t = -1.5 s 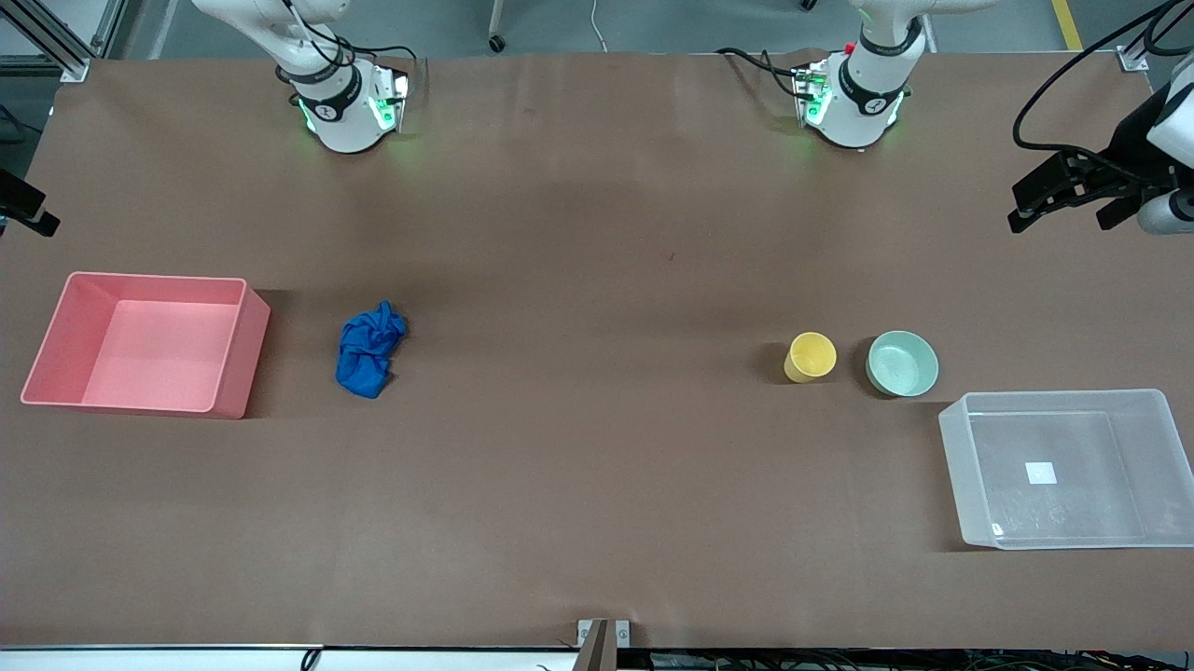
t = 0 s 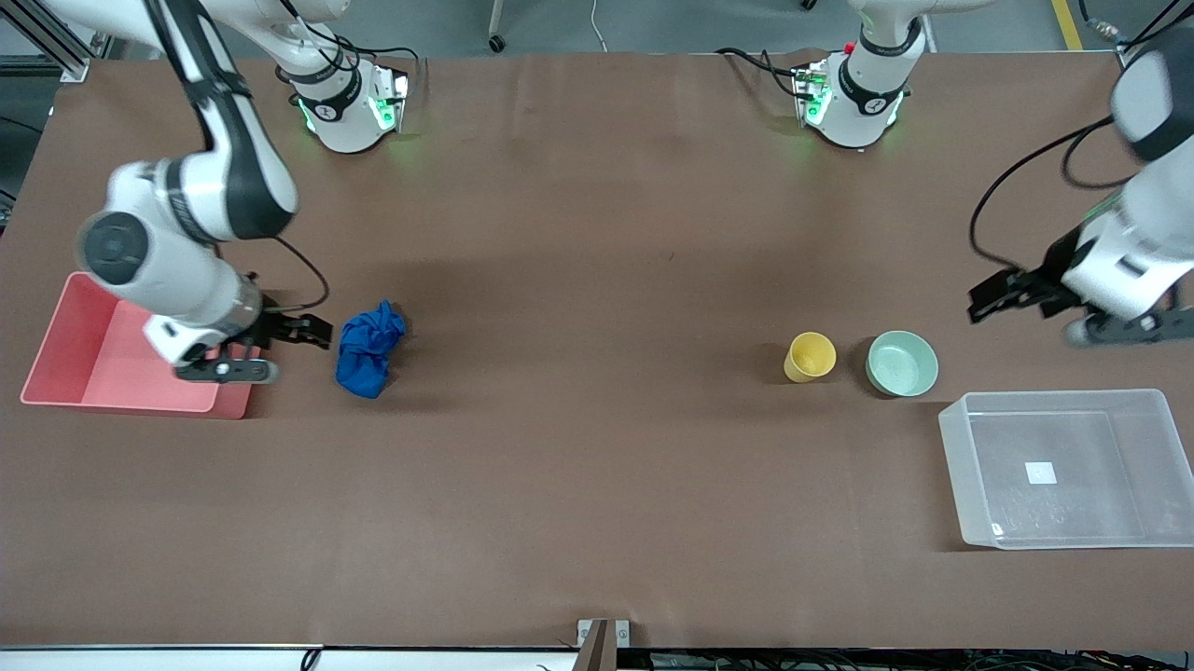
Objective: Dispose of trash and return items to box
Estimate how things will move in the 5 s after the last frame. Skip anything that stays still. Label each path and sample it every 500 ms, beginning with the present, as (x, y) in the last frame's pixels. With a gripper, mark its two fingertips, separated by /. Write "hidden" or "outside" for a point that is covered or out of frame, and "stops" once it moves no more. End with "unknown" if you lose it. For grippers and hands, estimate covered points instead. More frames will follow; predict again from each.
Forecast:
crumpled blue cloth: (369, 349) (371, 349) (373, 349) (358, 346) (230, 320) (114, 320) (160, 330) (180, 343) stops
mint green bowl: (903, 363) (903, 363) (903, 363) (903, 363) (900, 373) (935, 382) (1003, 426) (1036, 472) (1028, 476) stops
robot's left gripper: (974, 317)/(1039, 313) (927, 362)/(979, 358) (908, 382)/(956, 379) (899, 378)/(939, 375) (914, 378)/(921, 378) (961, 387)/(964, 387) (1046, 448)/(1049, 449) (1069, 488)/(1072, 489) (1055, 483)/(1063, 484) (1051, 482)/(1090, 490) (1061, 430)/(1115, 442)
robot's right gripper: (269, 343)/(324, 343) (332, 350)/(380, 351) (355, 355)/(382, 355) (355, 350)/(360, 350) (224, 324)/(230, 324) (91, 325)/(97, 325) (148, 335)/(153, 334) (130, 349)/(167, 344) (86, 344)/(145, 346) (21, 269)/(91, 275) outside/(62, 232)

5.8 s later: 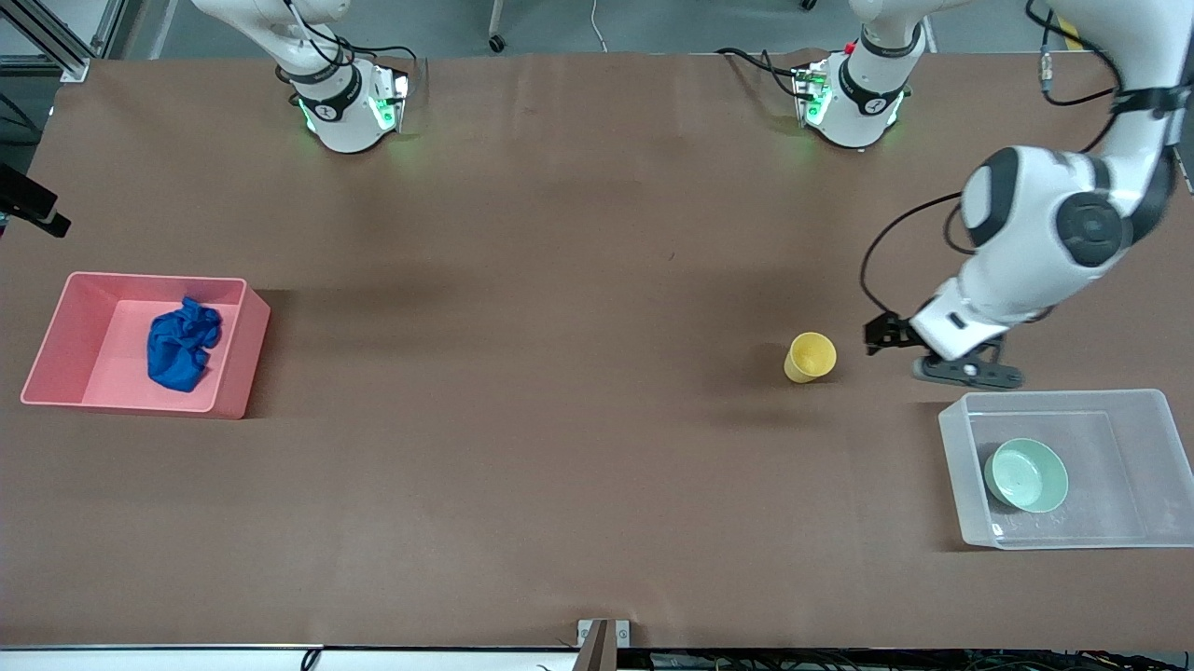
yellow cup: (810, 356) (810, 356) (801, 356) (813, 370) (930, 419) (1023, 458) (1041, 468) stops
robot's left gripper: (874, 350)/(931, 358) (808, 350)/(856, 361) (800, 360)/(820, 366) (828, 378)/(830, 379) (946, 421)/(948, 421) (1064, 475)/(1066, 476) (1062, 475)/(1064, 476) (1054, 477)/(1082, 485) (1098, 462)/(1171, 482) (1091, 377)/(1173, 392) (1075, 271)/(1167, 284)
robot's right gripper: outside/(63, 229) outside/(63, 229) outside/(62, 229) outside/(59, 229) outside/(52, 230) outside/(50, 230) outside/(49, 231) outside/(57, 240) outside/(62, 259) outside/(67, 265) outside/(55, 267)

